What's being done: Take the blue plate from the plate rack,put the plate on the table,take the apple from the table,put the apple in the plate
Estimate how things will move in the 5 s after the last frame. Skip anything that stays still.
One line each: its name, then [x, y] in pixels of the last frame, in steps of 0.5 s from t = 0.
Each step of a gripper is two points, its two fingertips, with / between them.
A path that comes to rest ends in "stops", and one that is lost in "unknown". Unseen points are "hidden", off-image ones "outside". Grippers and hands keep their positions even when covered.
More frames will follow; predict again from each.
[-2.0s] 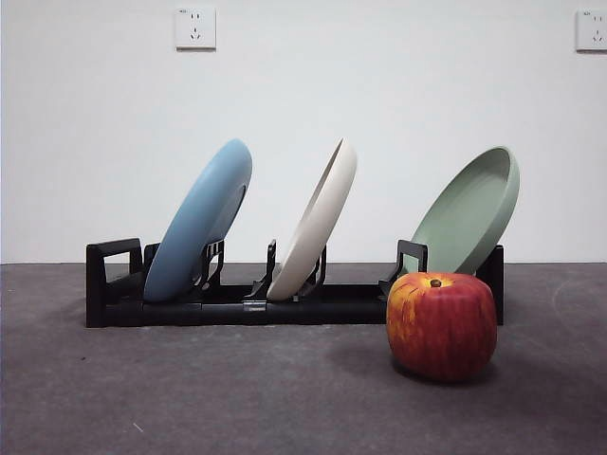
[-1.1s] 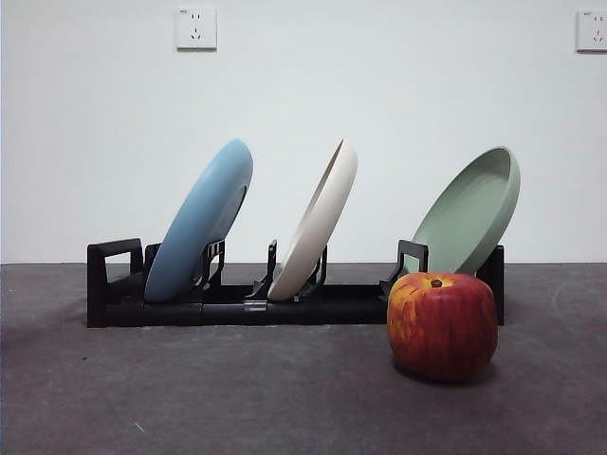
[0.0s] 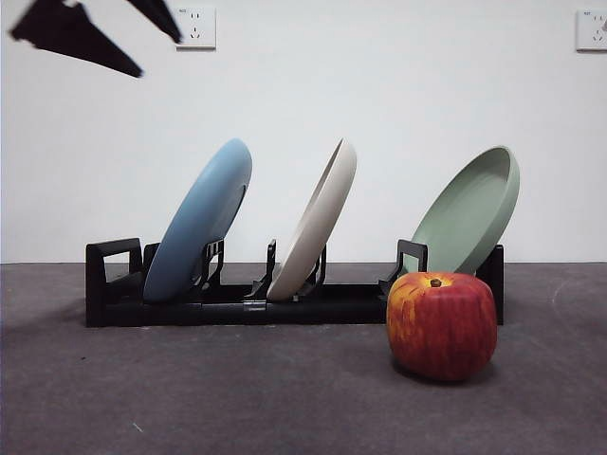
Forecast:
blue plate: [198, 220] [198, 220] [205, 208] [173, 69] [120, 51] [154, 238] [182, 359] [186, 359] stops
red apple: [442, 326] [442, 326] [442, 326] [442, 326] [442, 326] [442, 326] [442, 326] [442, 326] [442, 326] [419, 298] [359, 234]
left gripper: [141, 75]/[180, 41] [207, 165]/[248, 147] [236, 147]/[247, 150] [234, 36]/[244, 40] outside [209, 227]/[223, 237] [249, 323]/[276, 330] [266, 94]/[351, 91] outside outside outside
right gripper: outside outside outside outside outside outside outside [508, 25]/[578, 72] [416, 199]/[505, 216] [365, 291]/[462, 283] [304, 242]/[399, 241]

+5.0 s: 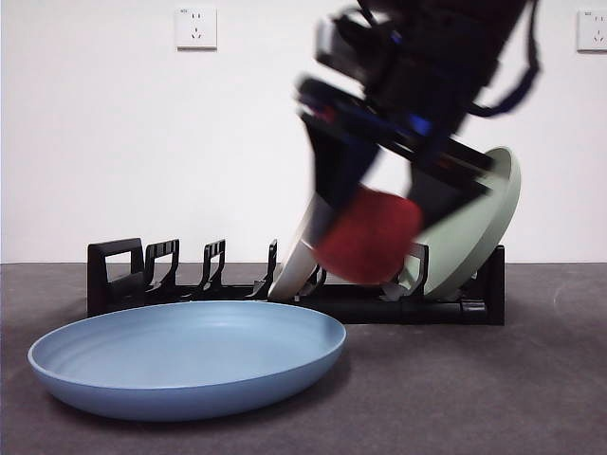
red apple: [366, 234] [210, 233] [210, 320] [208, 322] [199, 322] stops
right gripper: [310, 242]/[406, 241] [157, 241]/[249, 244] [153, 338]/[256, 319] [143, 293]/[266, 290] [223, 81]/[328, 116] outside outside [467, 153]/[473, 163] stops

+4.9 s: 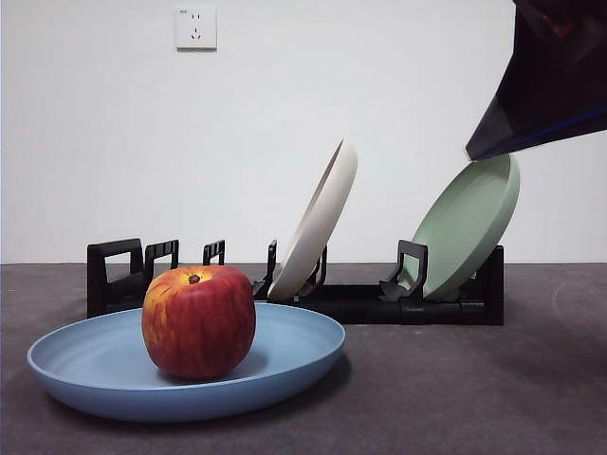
right gripper: [466, 149]/[472, 160] [468, 148]/[474, 159] [552, 112]/[557, 122] outside outside outside outside outside outside outside outside

